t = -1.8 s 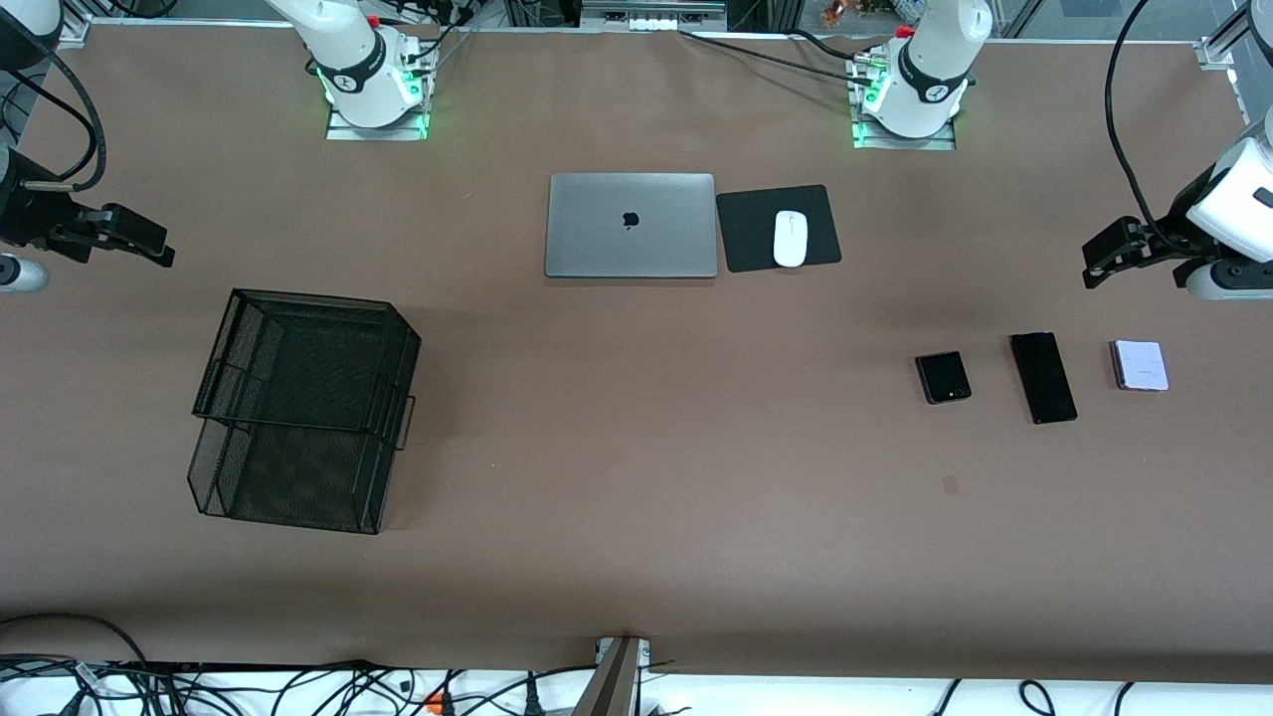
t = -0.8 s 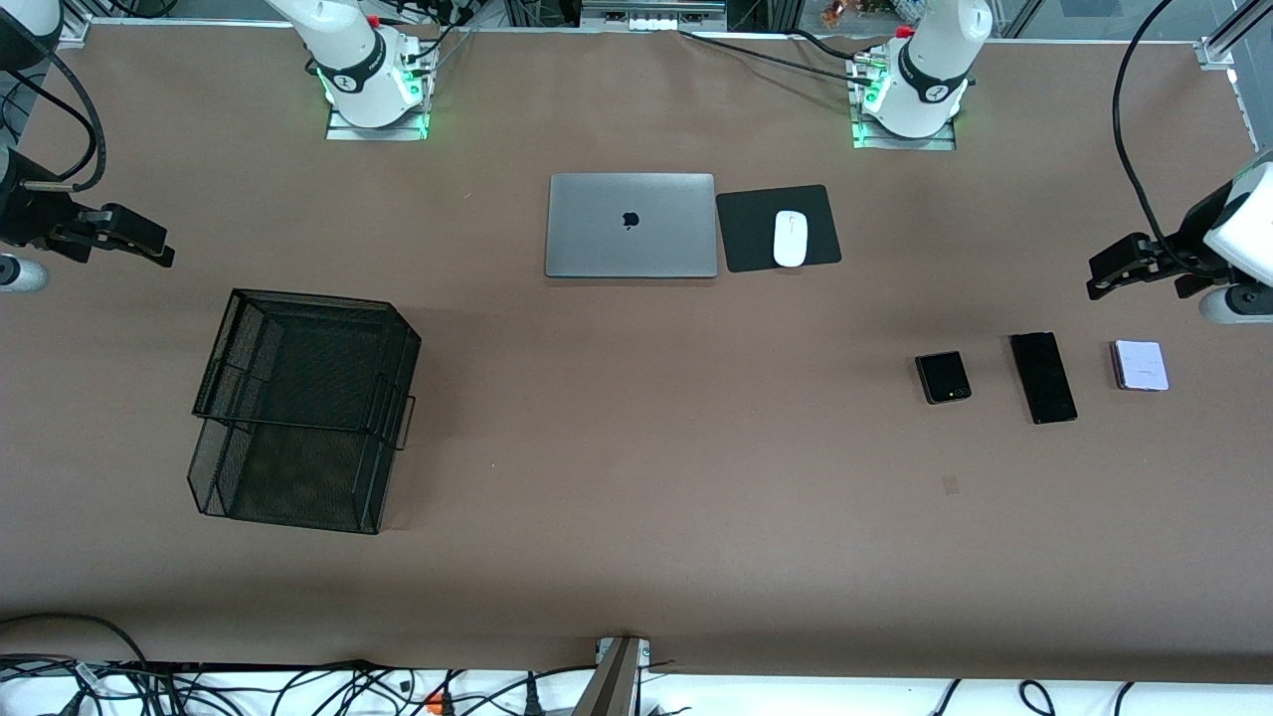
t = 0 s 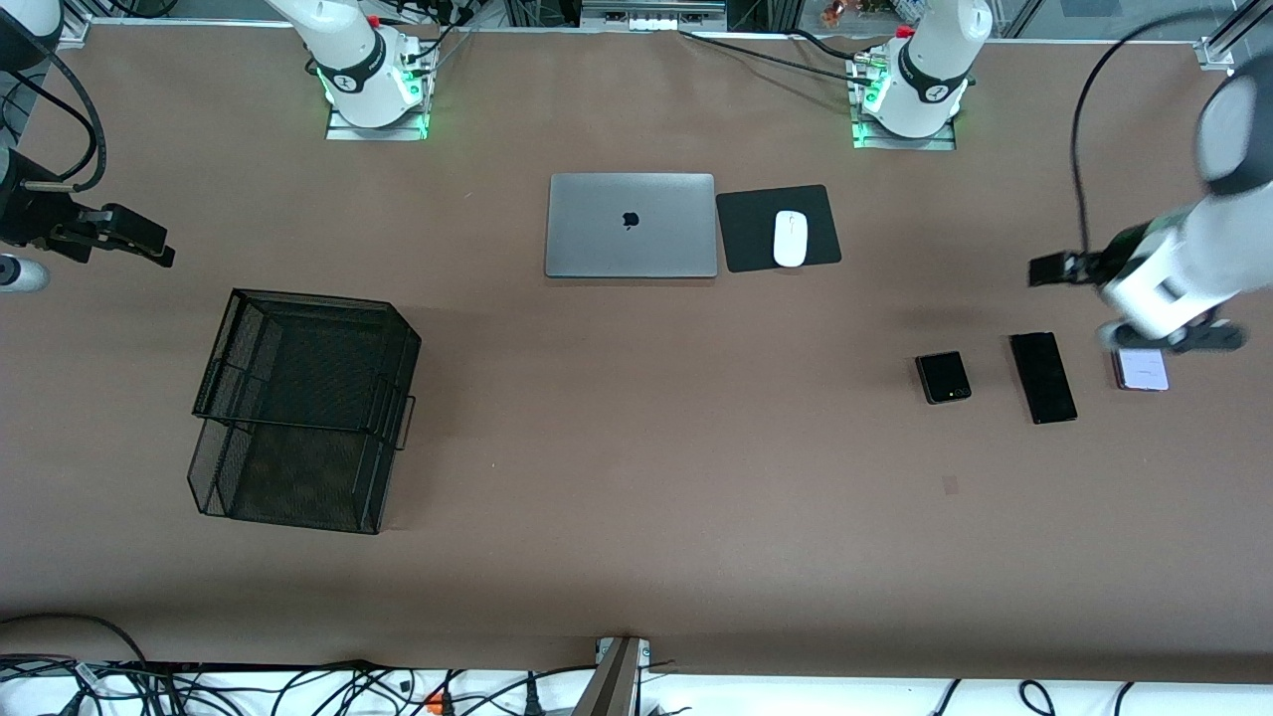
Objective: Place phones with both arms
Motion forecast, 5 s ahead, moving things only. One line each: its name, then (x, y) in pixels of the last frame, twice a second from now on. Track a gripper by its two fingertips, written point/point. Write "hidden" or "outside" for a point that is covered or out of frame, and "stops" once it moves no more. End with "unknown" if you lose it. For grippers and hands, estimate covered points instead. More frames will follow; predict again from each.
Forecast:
small black folded phone: (943, 376) (943, 376) (943, 376) (943, 376) (950, 383) (863, 382) hidden hidden (627, 370) stops
robot's left gripper: (1032, 279)/(1102, 280) (956, 360)/(1013, 360) (925, 377)/(975, 374) (913, 376)/(960, 373) (921, 380)/(962, 377) (881, 384)/(931, 390) (662, 371)/(706, 381) (602, 361)/(643, 369) (647, 366)/(701, 370) (875, 366)/(940, 361) (1034, 381)/(1095, 373)
robot's right gripper: (91, 255)/(167, 260) (91, 255)/(167, 260) (90, 255)/(167, 260) (89, 255)/(166, 260) (89, 255)/(166, 261) (89, 255)/(166, 261) (89, 255)/(166, 261) (89, 255)/(166, 261) (90, 257)/(167, 262) (175, 282)/(249, 289) (452, 268)/(518, 284)

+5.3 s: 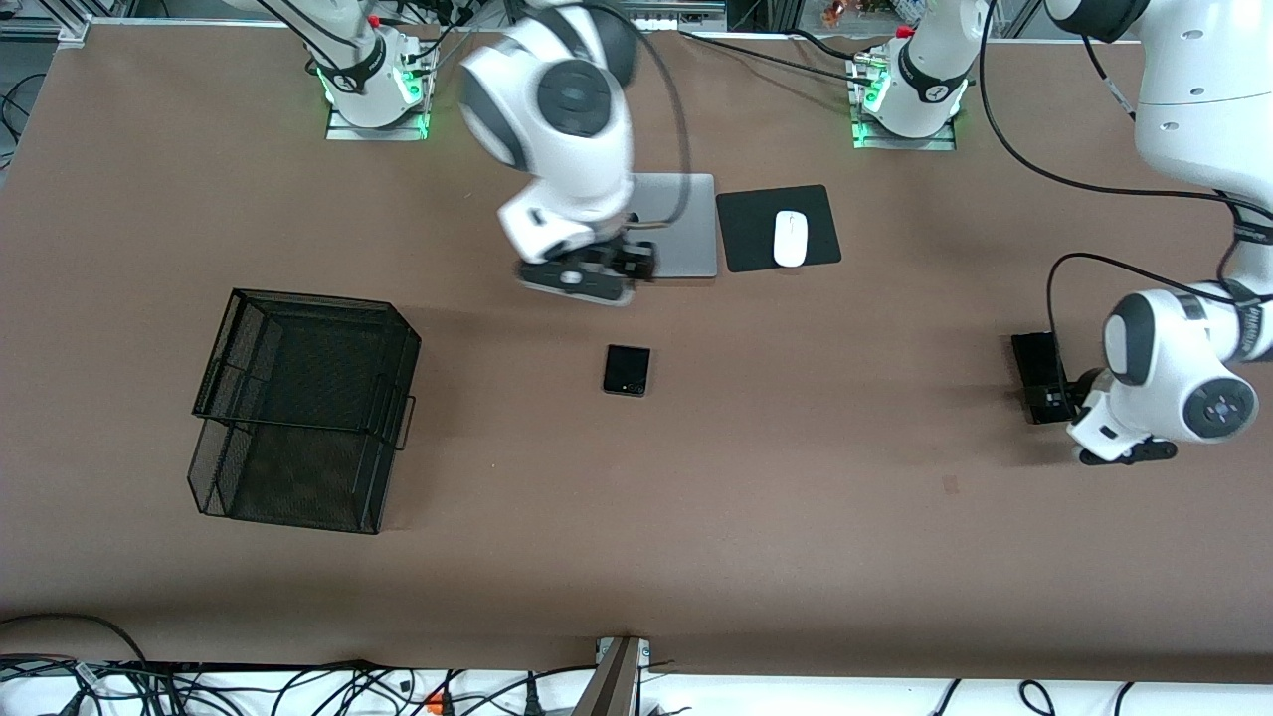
small black folded phone: (627, 370) (627, 370) (627, 370) (627, 370) (625, 371) (606, 370) (543, 352) hidden (235, 362) (253, 361) (257, 360)
long black smartphone: (1042, 378) (1042, 378) (1042, 378) (1042, 378) (1040, 379) (1032, 381) (916, 372) (733, 359) (636, 344) stops
robot's left gripper: (1031, 392)/(1087, 386) (1012, 378)/(1065, 374) (1014, 372)/(1064, 370) (1009, 370)/(1055, 369) (1017, 368)/(1057, 368) (1012, 368)/(1055, 371) (910, 355)/(953, 366) (687, 348)/(730, 357) (613, 337)/(661, 342) (788, 362)/(844, 350) (1011, 364)/(1073, 359)
robot's right gripper: (568, 272)/(630, 287) (599, 296)/(655, 310) (602, 330)/(653, 342) (604, 352)/(653, 362) (604, 358)/(648, 366) (597, 357)/(639, 366) (474, 322)/(526, 333) (271, 326)/(329, 331) (206, 341)/(259, 343) (223, 346)/(275, 350) (189, 350)/(257, 352)

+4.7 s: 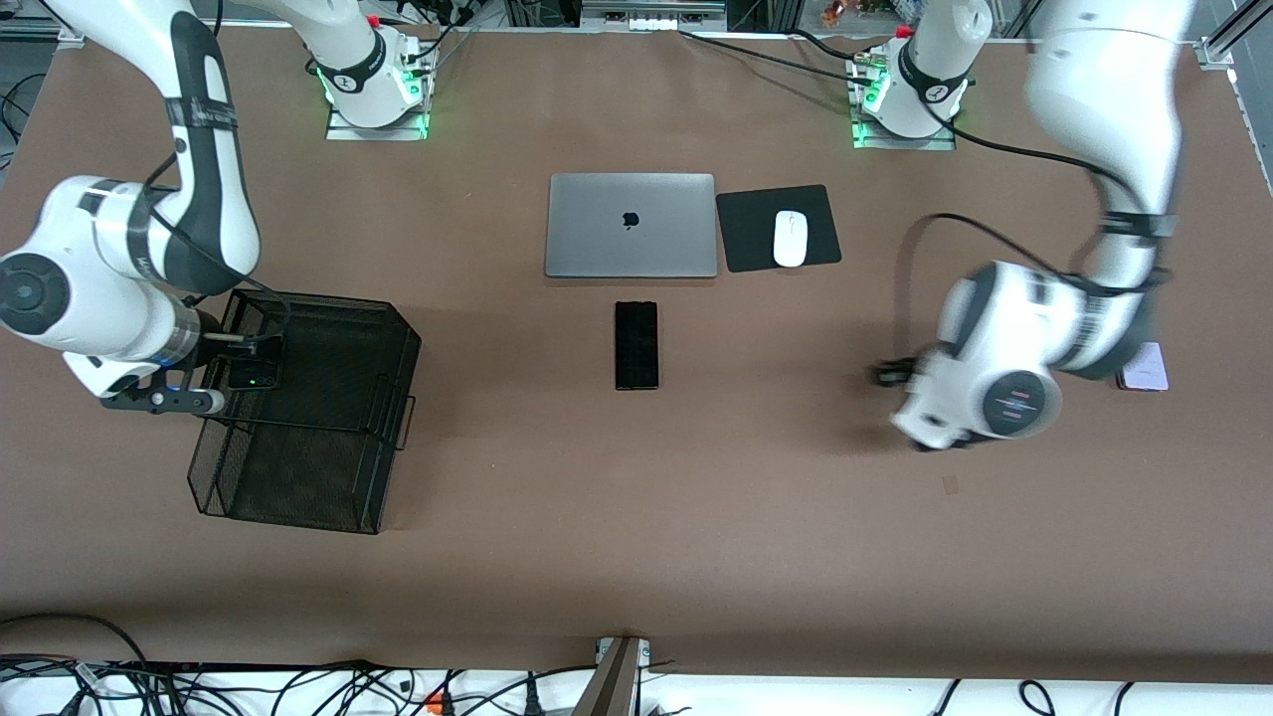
long black smartphone: (636, 344) (636, 344) (636, 344) (636, 344) (636, 344) (636, 344) (611, 347) (581, 350) (524, 355) (434, 361) (344, 367)
lilac folded phone: (1140, 364) (1140, 364) (1140, 364) (1140, 364) (1140, 364) (1141, 366) (1074, 372) (995, 380) (900, 379) (783, 368) (666, 357)
robot's left gripper: (883, 364)/(941, 354) (1059, 372)/(1121, 370) (1134, 368)/(1191, 374) (1114, 362)/(1167, 370) (1111, 362)/(1163, 368) (1115, 364)/(1160, 369) (1105, 362)/(1148, 372) (1038, 376)/(1086, 396) (812, 360)/(860, 372) (665, 370)/(707, 381) (627, 348)/(675, 359)
robot's right gripper: (208, 351)/(270, 356) (215, 346)/(286, 349) (451, 320)/(518, 321) (597, 311)/(656, 312) (607, 334)/(659, 335) (610, 343)/(660, 344) (615, 346)/(655, 346) (595, 345)/(639, 347) (453, 346)/(505, 348) (296, 349)/(349, 349) (310, 358)/(357, 361)

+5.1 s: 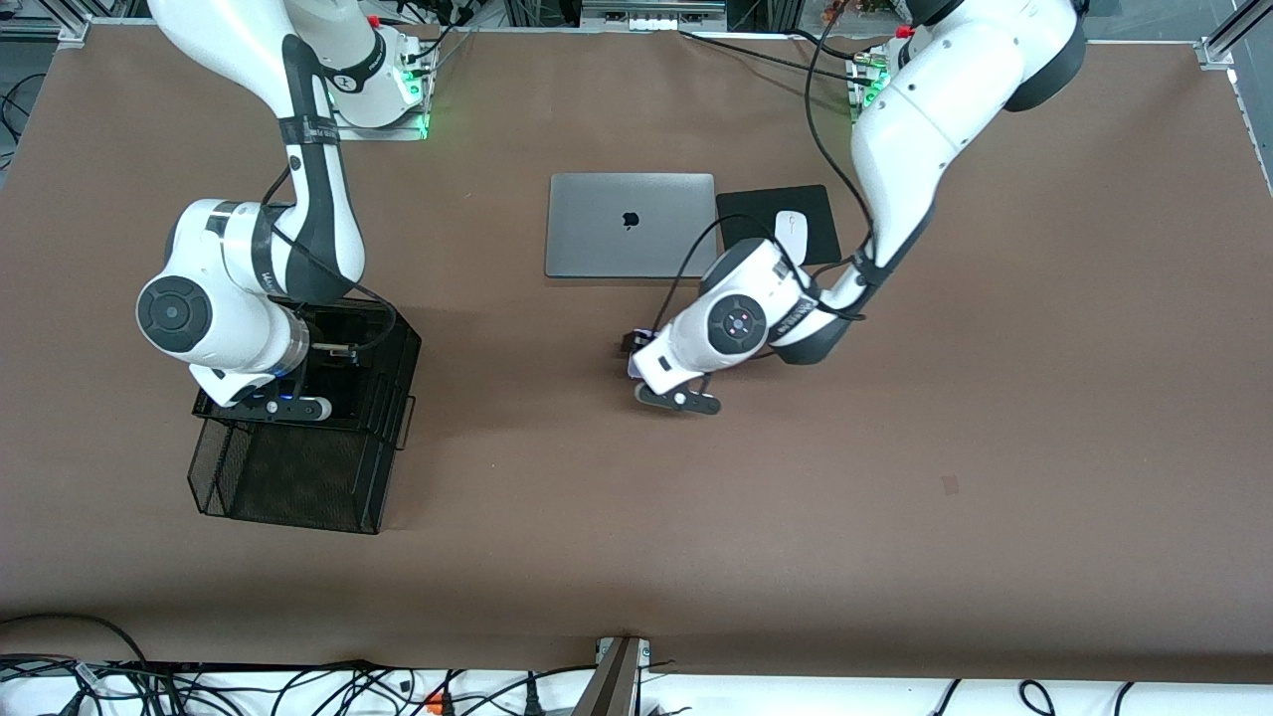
lilac folded phone: (652, 356) (652, 356) (652, 356) (652, 356) (652, 356) hidden hidden hidden hidden (453, 388) (381, 428)
robot's left gripper: (632, 349)/(680, 360) (800, 378)/(862, 382) (987, 346)/(1062, 359) (1090, 273)/(1178, 280) (1090, 265)/(1177, 275) (1080, 260)/(1165, 267) (1082, 256)/(1167, 263) stops
robot's right gripper: (311, 359)/(358, 362) (294, 359)/(354, 361) (316, 344)/(384, 348) (531, 321)/(591, 337) (623, 326)/(673, 346) (623, 343)/(670, 362) (625, 351)/(672, 369) (628, 355)/(670, 368) (579, 348)/(628, 360) (359, 396)/(417, 401) (207, 461)/(267, 455)

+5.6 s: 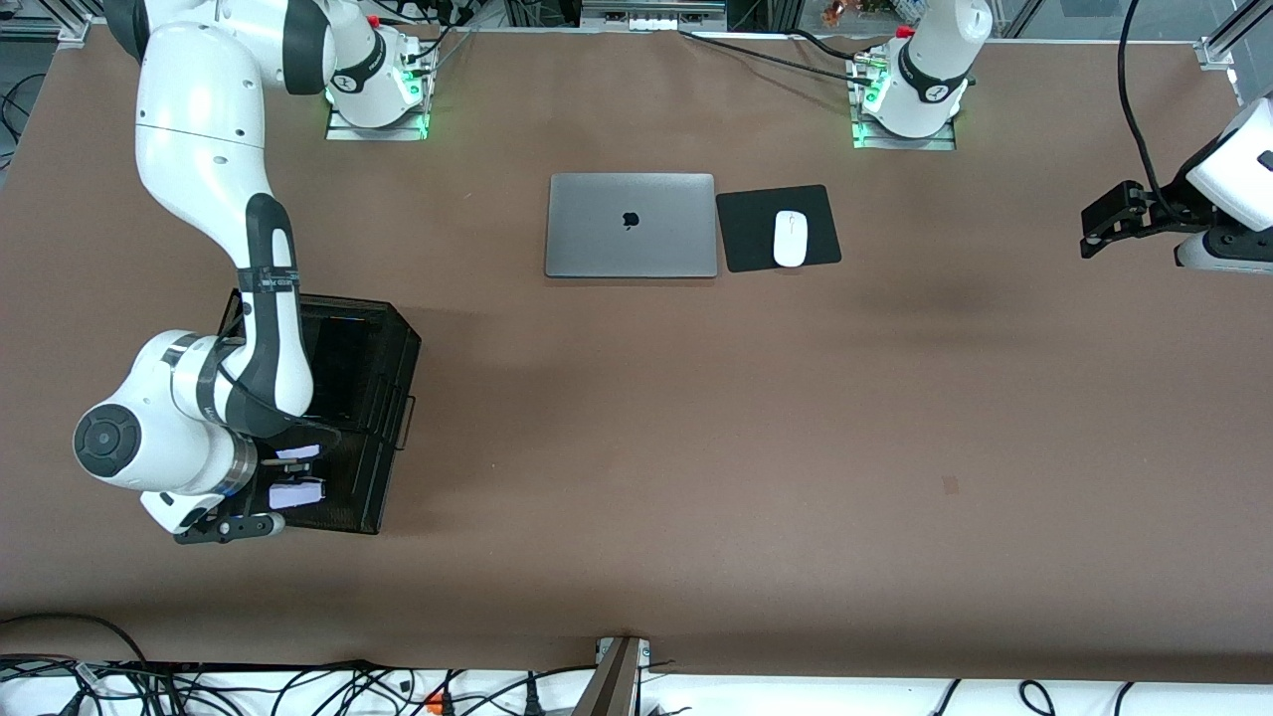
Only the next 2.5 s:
robot's right gripper: (270, 482)/(319, 477) (236, 464)/(294, 461) (152, 397)/(228, 390) (93, 325)/(172, 319) (83, 276)/(163, 276) (74, 258)/(154, 259)

